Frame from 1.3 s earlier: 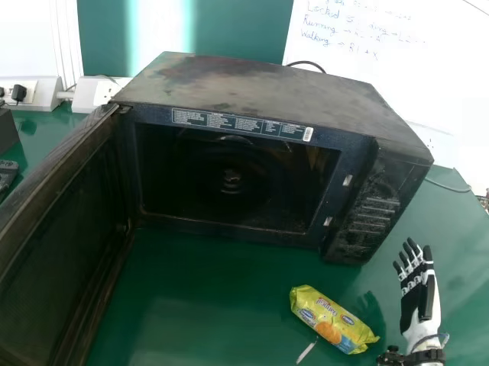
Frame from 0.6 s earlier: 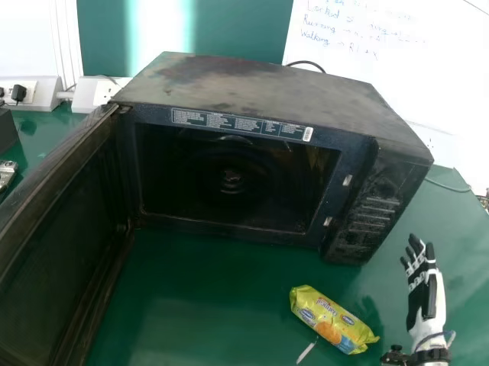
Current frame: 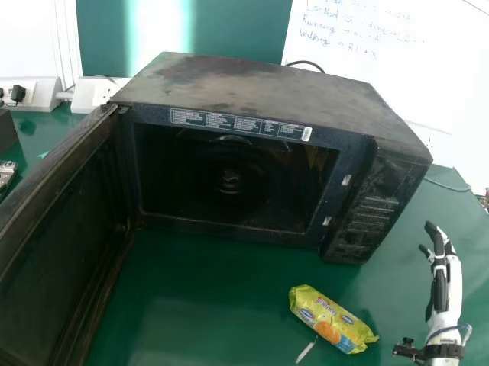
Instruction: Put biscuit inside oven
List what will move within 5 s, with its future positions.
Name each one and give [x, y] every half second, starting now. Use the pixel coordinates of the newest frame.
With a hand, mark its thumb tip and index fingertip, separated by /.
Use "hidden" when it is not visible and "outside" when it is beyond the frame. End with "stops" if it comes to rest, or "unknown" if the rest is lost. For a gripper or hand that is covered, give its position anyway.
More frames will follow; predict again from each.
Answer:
white and black robot hand: [438, 235]/[427, 223] [416, 238]/[415, 223] [395, 242]/[403, 223] [375, 247]/[391, 225] [365, 260]/[381, 237] [354, 273]/[372, 249] [345, 285]/[364, 259] [342, 291]/[362, 264] [338, 296]/[360, 268] [332, 302]/[355, 273] [325, 307]/[350, 277]

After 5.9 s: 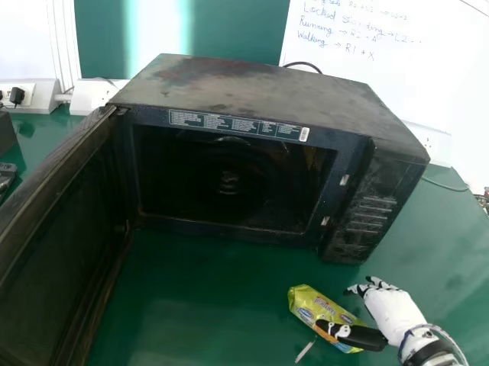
white and black robot hand: [317, 323]/[344, 292] [321, 320]/[347, 291] [316, 322]/[344, 290] [313, 329]/[341, 296] [312, 333]/[339, 301] [313, 332]/[339, 299] [312, 334]/[339, 299] [311, 333]/[337, 299] [308, 323]/[332, 297] [308, 313]/[334, 296] [305, 321]/[331, 297]

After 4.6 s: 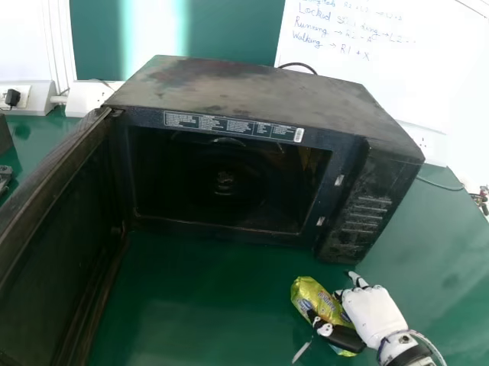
yellow-green biscuit packet: [325, 314] [325, 315] [325, 315] [325, 315] [325, 316] [325, 318] [325, 312] [323, 304] [322, 297] [324, 286] [321, 276]
white and black robot hand: [309, 312]/[334, 296] [304, 323]/[330, 297] [301, 330]/[328, 298] [299, 332]/[327, 298] [299, 333]/[328, 298] [305, 328]/[332, 301] [309, 317]/[335, 297] [308, 303]/[336, 289] [308, 289]/[337, 281] [312, 273]/[335, 272] [309, 260]/[331, 265]

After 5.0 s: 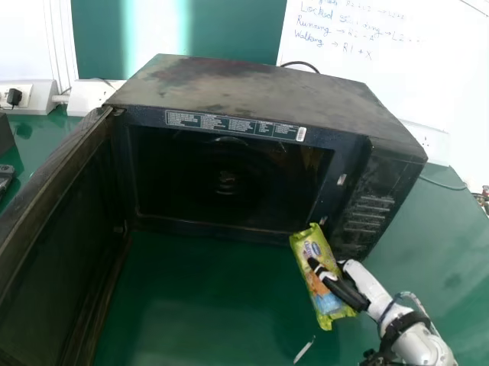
yellow-green biscuit packet: [321, 276] [309, 269] [295, 254] [287, 239] [278, 223] [269, 207] [259, 201] [249, 196] [242, 188] [243, 177] [244, 173]
white and black robot hand: [309, 260]/[331, 265] [300, 249]/[319, 258] [288, 230]/[307, 242] [282, 215]/[298, 230] [275, 199]/[288, 215] [267, 181]/[280, 198] [255, 178]/[269, 193] [243, 174]/[257, 188] [235, 166]/[250, 181] [236, 155]/[251, 170] [241, 152]/[254, 167]

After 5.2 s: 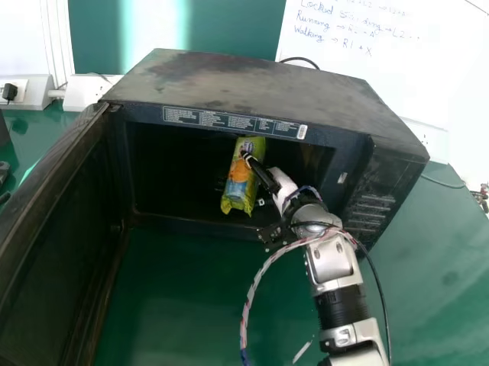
yellow-green biscuit packet: [244, 174] [244, 174] [244, 174] [243, 174] [242, 175] [213, 175] [200, 178] stops
white and black robot hand: [243, 153]/[254, 168] [245, 153]/[255, 166] [245, 150]/[255, 165] [245, 148]/[255, 163] [244, 146]/[254, 162] [233, 142]/[246, 156] [227, 140]/[242, 154] [227, 147]/[241, 159] [226, 161]/[239, 169] [226, 173]/[239, 179] [237, 185]/[249, 189]

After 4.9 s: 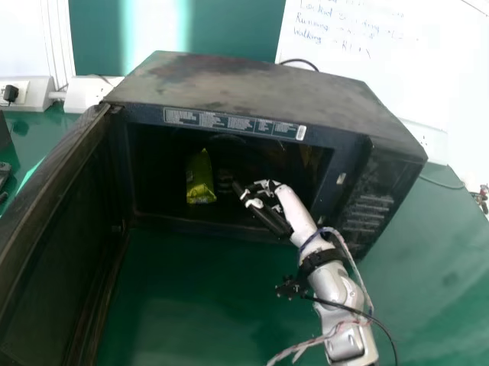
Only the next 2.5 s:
white and black robot hand: [234, 184]/[246, 188] [249, 192]/[259, 194] [260, 210]/[268, 204] [273, 226]/[280, 213] [303, 231]/[306, 213] [326, 245]/[322, 223]

